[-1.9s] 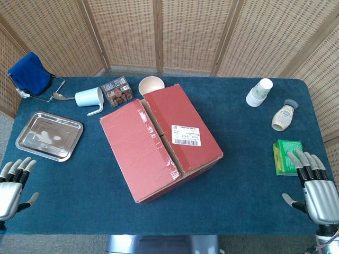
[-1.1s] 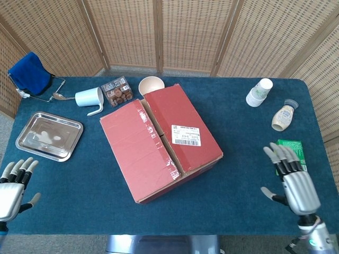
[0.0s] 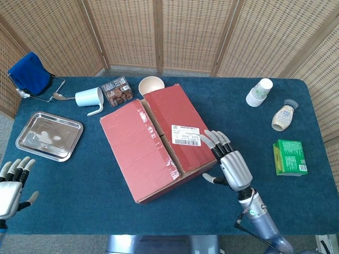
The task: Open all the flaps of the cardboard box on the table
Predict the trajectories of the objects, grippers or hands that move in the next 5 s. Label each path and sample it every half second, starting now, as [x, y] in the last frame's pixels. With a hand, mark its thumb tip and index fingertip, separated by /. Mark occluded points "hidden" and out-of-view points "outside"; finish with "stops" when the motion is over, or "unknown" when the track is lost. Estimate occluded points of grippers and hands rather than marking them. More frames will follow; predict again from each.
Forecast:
red cardboard box: [162, 143] [162, 143] [162, 143] [162, 142] [162, 141] [166, 137] [167, 138] [165, 142] stops
left robot hand: [38, 193]/[34, 160] [37, 193]/[33, 160] [37, 192]/[34, 160] [37, 193]/[35, 160] [38, 193]/[35, 160] [38, 193]/[35, 160] [38, 193]/[34, 160] [37, 191]/[33, 158] [36, 185]/[31, 152] [45, 172]/[43, 139] [80, 154]/[88, 124]
right robot hand: [203, 175]/[201, 136] [195, 170]/[193, 130] [199, 168]/[197, 123] [204, 161]/[206, 116] [211, 144]/[220, 104] [223, 133]/[225, 96] [227, 133]/[217, 101] [227, 142]/[214, 113] [251, 157]/[244, 123] [274, 174]/[276, 136] [286, 184]/[294, 145]

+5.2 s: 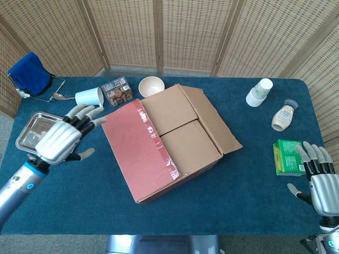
red cardboard box: [165, 142] [165, 142] [165, 142] [165, 142] [165, 142] [165, 142] [165, 142] [165, 142] [165, 142] [163, 143] [156, 147]
left robot hand: [94, 150]/[105, 120] [125, 143]/[138, 114] [158, 141]/[155, 127] [175, 137]/[165, 129] [183, 135]/[170, 127] [183, 138]/[169, 129] [180, 136]/[165, 128] [179, 138]/[163, 129] [173, 141]/[157, 132] [161, 144]/[146, 135] [144, 150]/[131, 149]

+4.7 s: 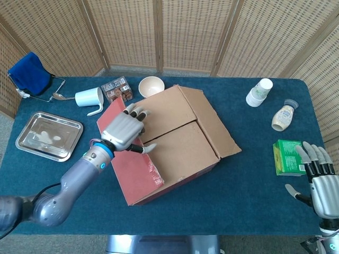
red cardboard box: [162, 144] [150, 150] [149, 150] [145, 153] [139, 158] stops
left robot hand: [156, 145]/[141, 137] [134, 155]/[123, 159] [127, 174]/[108, 170] [112, 180]/[91, 178] [100, 188]/[79, 187] [93, 185]/[76, 184] [88, 184]/[71, 181] [91, 174]/[79, 166] [108, 172]/[109, 148] [120, 170]/[133, 143] [127, 169]/[146, 142]
right robot hand: [286, 185]/[297, 147] [283, 186]/[292, 148] [282, 186]/[291, 148] [281, 186]/[289, 148] [280, 186]/[288, 148] [280, 186]/[287, 148] [279, 187]/[286, 148] [278, 187]/[285, 149] [278, 187]/[285, 149] [279, 187]/[287, 149] [280, 187]/[288, 148]

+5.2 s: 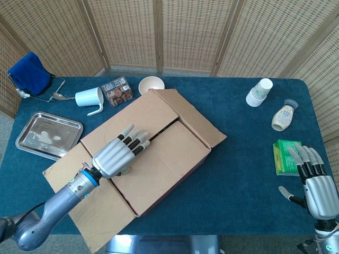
left robot hand: [130, 169]/[149, 142] [127, 165]/[148, 138] [109, 153]/[132, 124] [76, 132]/[91, 99] [55, 114]/[63, 79] [67, 128]/[85, 89] [86, 145]/[101, 114] [85, 163]/[100, 133] [89, 167]/[107, 138] [90, 160]/[112, 130] [85, 148]/[104, 115]
right robot hand: [280, 187]/[289, 148] [280, 187]/[290, 148] [279, 188]/[288, 149] [275, 189]/[282, 150] [273, 190]/[279, 152] stops

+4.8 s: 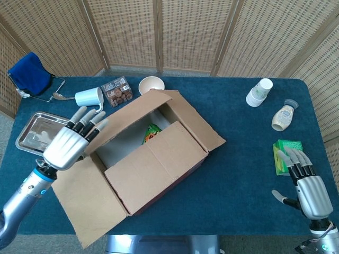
left robot hand: [86, 155]/[108, 121] [83, 139]/[98, 106] [81, 126]/[93, 94] [82, 114]/[96, 82] [83, 110]/[95, 78] [85, 115]/[93, 82] [97, 132]/[102, 97] [117, 139]/[122, 108] [135, 148]/[140, 119] [147, 155]/[153, 126] [152, 157]/[160, 126]
right robot hand: [273, 191]/[278, 151] [272, 192]/[277, 152] [271, 192]/[275, 153] [269, 193]/[273, 153] [268, 194]/[272, 153] [266, 194]/[270, 153] [264, 195]/[267, 155] stops

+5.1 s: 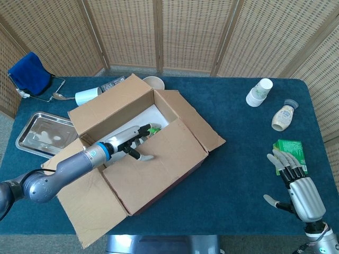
red cardboard box: [136, 154] [136, 154] [136, 154] [136, 154] [136, 154] [136, 155] [140, 158] stops
left robot hand: [153, 157]/[160, 126] [164, 158]/[173, 124] [173, 161]/[183, 126] [178, 152]/[190, 131] [183, 152]/[195, 137] [191, 160]/[203, 147] [197, 170]/[208, 157] [187, 167]/[198, 151] [141, 150]/[148, 119] [76, 145]/[75, 106] [36, 168]/[27, 132]
right robot hand: [264, 196]/[268, 155] [264, 196]/[268, 155] [263, 196]/[267, 155] [263, 196]/[266, 155] [263, 196]/[266, 155] [263, 196]/[266, 156] [263, 196]/[266, 156] [264, 196]/[269, 155] [265, 194]/[270, 153] [266, 192]/[271, 151] [274, 187]/[280, 147]

